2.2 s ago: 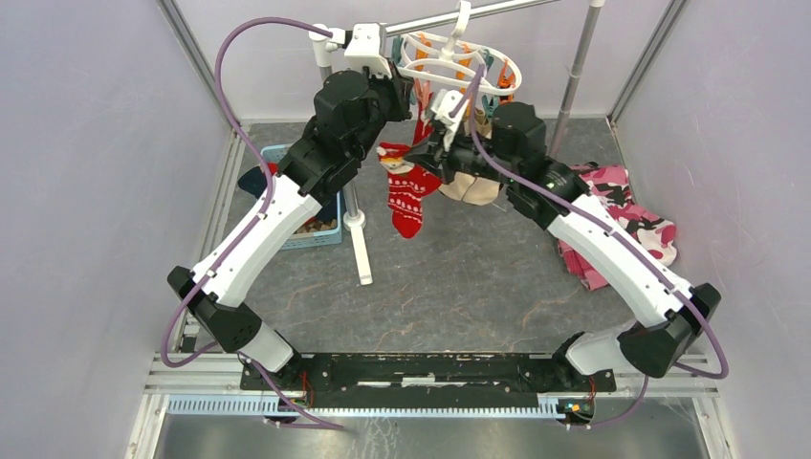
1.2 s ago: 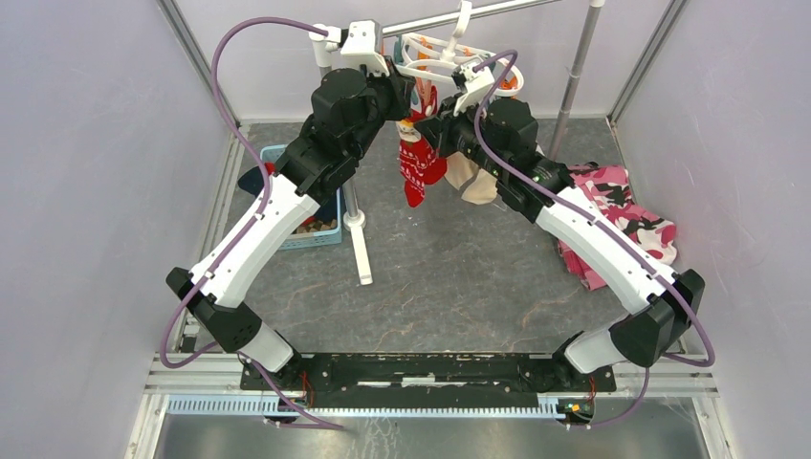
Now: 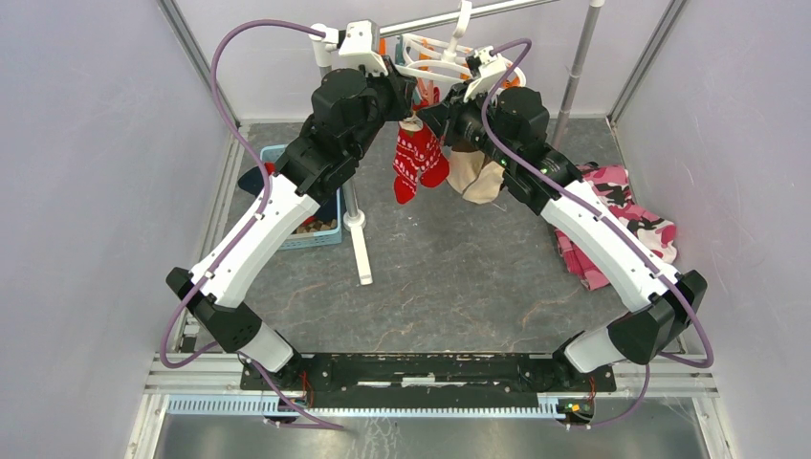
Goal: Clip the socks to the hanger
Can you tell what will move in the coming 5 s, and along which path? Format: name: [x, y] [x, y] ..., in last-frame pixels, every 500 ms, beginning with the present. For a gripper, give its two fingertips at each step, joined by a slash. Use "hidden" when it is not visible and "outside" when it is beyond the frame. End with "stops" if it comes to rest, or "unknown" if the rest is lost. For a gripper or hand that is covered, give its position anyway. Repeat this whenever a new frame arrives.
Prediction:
red Christmas sock: [409, 157] [412, 160] [417, 162] [418, 162] [418, 162] [419, 161] [420, 159] [424, 159] [425, 165] [429, 160] [434, 157]
robot's left gripper: [411, 80]/[413, 80] [410, 80]/[413, 80] [411, 80]/[414, 80] [413, 86]/[415, 85] [413, 86]/[416, 85] [414, 86]/[416, 86] [409, 87]/[421, 85] [402, 90]/[427, 85] [396, 91]/[421, 87] [396, 95]/[420, 91] [401, 89]/[420, 87]
robot's right gripper: [423, 108]/[423, 108] [422, 108]/[422, 108] [426, 124]/[426, 124] [426, 116]/[426, 116] [424, 114]/[424, 114] [419, 109]/[419, 109] [423, 104]/[423, 104] [424, 113]/[424, 113] [428, 124]/[428, 124] [436, 125]/[436, 125] [444, 120]/[444, 120]

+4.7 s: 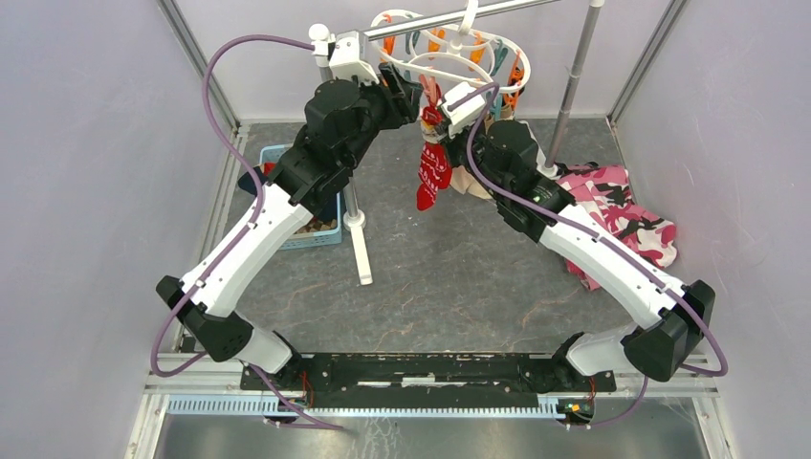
red Christmas sock: [431, 158] [437, 156] [438, 155] [440, 153] [443, 152] [447, 154] [451, 156] stops
robot's left gripper: [397, 90]/[420, 86] [396, 87]/[419, 85] [395, 80]/[417, 78] [391, 75]/[414, 73] [396, 77]/[418, 77] [379, 90]/[408, 93] [403, 100]/[420, 102] [408, 101]/[430, 101] [403, 89]/[427, 90] [407, 83]/[426, 83] [416, 83]/[418, 83]
robot's right gripper: [440, 122]/[440, 122] [448, 118]/[448, 118] [450, 117]/[450, 117] [452, 116]/[452, 116] [458, 113]/[458, 113] [462, 113]/[462, 113] stops

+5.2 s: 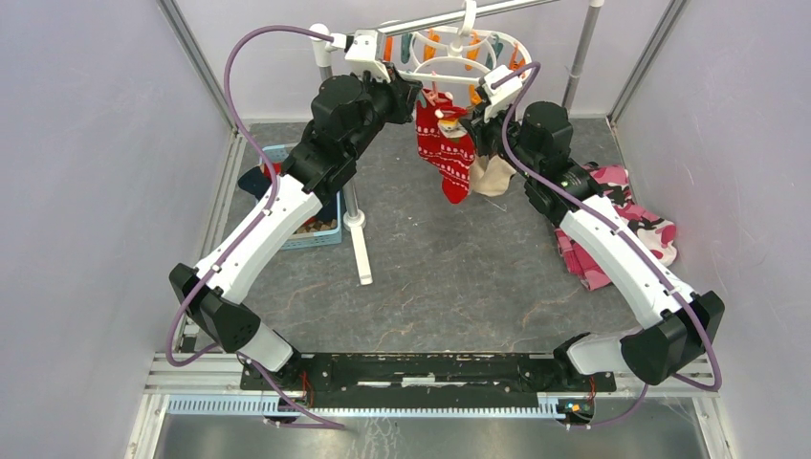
red Christmas sock: [455, 153] [440, 160] [428, 164] [424, 160] [421, 156] [422, 157] [422, 157] [423, 156] stops
beige and brown socks: [489, 155] [483, 156] [476, 156] stops
robot's left gripper: [417, 83]/[418, 83] [419, 81]/[420, 82] [419, 80]/[421, 81] [419, 80]/[421, 80] [419, 81]/[421, 81] [419, 81]/[421, 81] [421, 84]/[422, 84] [422, 84]/[423, 84] [412, 87]/[433, 86] [401, 89]/[427, 88] [398, 89]/[424, 89]
robot's right gripper: [463, 116]/[463, 116] [452, 125]/[452, 125] [436, 121]/[436, 121] [432, 119]/[432, 119] [429, 109]/[429, 109] [428, 109]/[428, 109] [424, 111]/[424, 111] [431, 103]/[431, 103] [430, 110]/[430, 110] [432, 114]/[433, 114] [430, 125]/[433, 123]

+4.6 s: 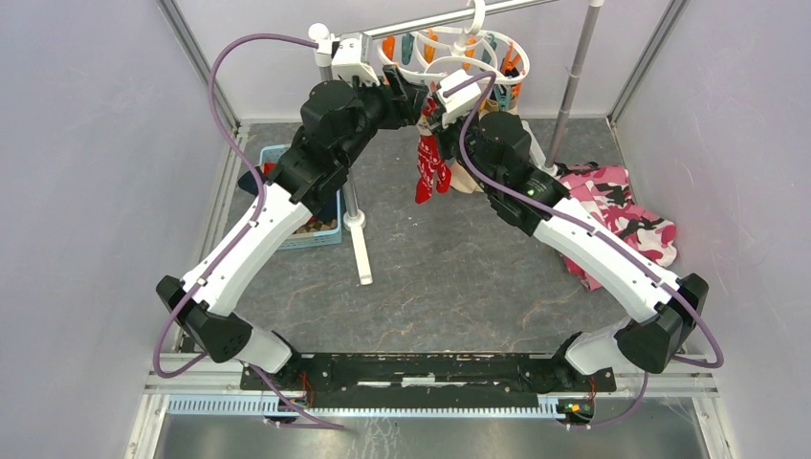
red Christmas sock: [427, 156] [430, 158] [432, 161] [436, 158] [440, 155] [443, 154] [446, 154] [446, 153] [446, 153] [442, 159] [435, 168]
robot's left gripper: [400, 88]/[426, 88] [398, 90]/[424, 89] [395, 93]/[421, 93] [402, 82]/[424, 81] [399, 72]/[419, 70] [397, 73]/[419, 72] [402, 74]/[423, 73] [404, 63]/[422, 63] [412, 67]/[421, 67] [413, 73]/[422, 73] [417, 83]/[426, 83]
robot's right gripper: [431, 115]/[432, 114] [432, 124]/[432, 124] [438, 119]/[438, 119] [444, 116]/[444, 116] [448, 113]/[448, 113] [454, 110]/[454, 110] [456, 109]/[456, 109] [457, 109]/[457, 109] [457, 109]/[457, 109] [447, 116]/[447, 116] [436, 126]/[436, 126]

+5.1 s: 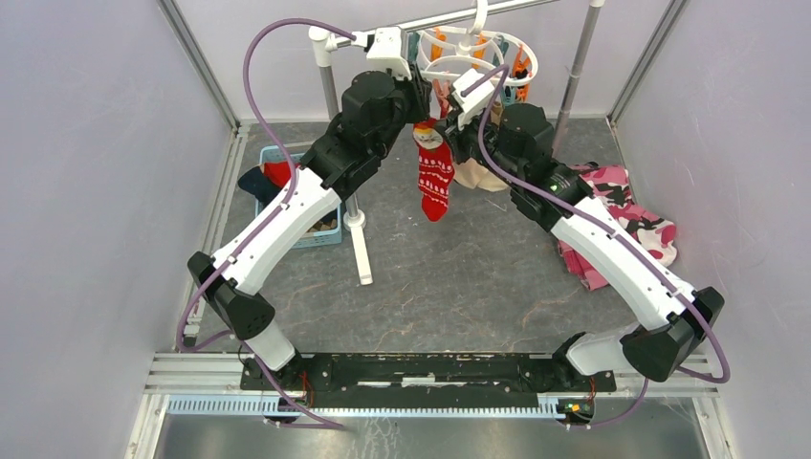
red Christmas sock: [433, 170] [425, 166] [416, 162] [421, 155] [424, 153] [424, 152] [426, 154] [429, 156] [432, 157] stops
white round clip hanger: [471, 61] [468, 64] [465, 67] [465, 68] [464, 68] [462, 68] [461, 69] [460, 69] [458, 66] stops
robot's left gripper: [419, 84]/[428, 84] [417, 82]/[426, 82] [413, 87]/[422, 87] [418, 90]/[427, 90] [419, 91]/[428, 91] [420, 91]/[428, 91] [421, 91]/[429, 92] [424, 92]/[432, 93] [426, 94]/[434, 96] [419, 92]/[439, 96] [406, 97]/[435, 105]
robot's right gripper: [439, 121]/[439, 121] [435, 116]/[435, 116] [424, 114]/[424, 114] [429, 108]/[429, 108] [433, 107]/[433, 107] [434, 108]/[434, 108] [436, 110]/[436, 110] [438, 109]/[438, 109] [443, 111]/[443, 111] stops

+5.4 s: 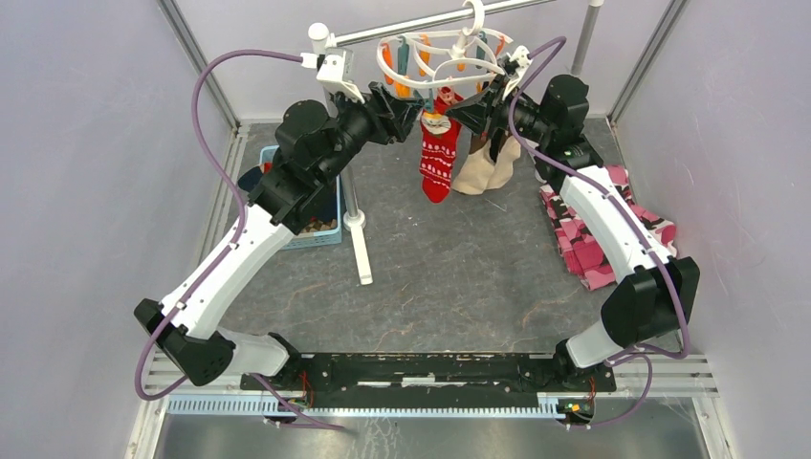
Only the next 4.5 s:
robot's left gripper: [398, 97]/[422, 100] [398, 104]/[418, 104] [410, 101]/[431, 102] [403, 92]/[426, 92] [406, 90]/[430, 89] [401, 84]/[426, 83] [401, 81]/[425, 81] [409, 75]/[421, 76] stops

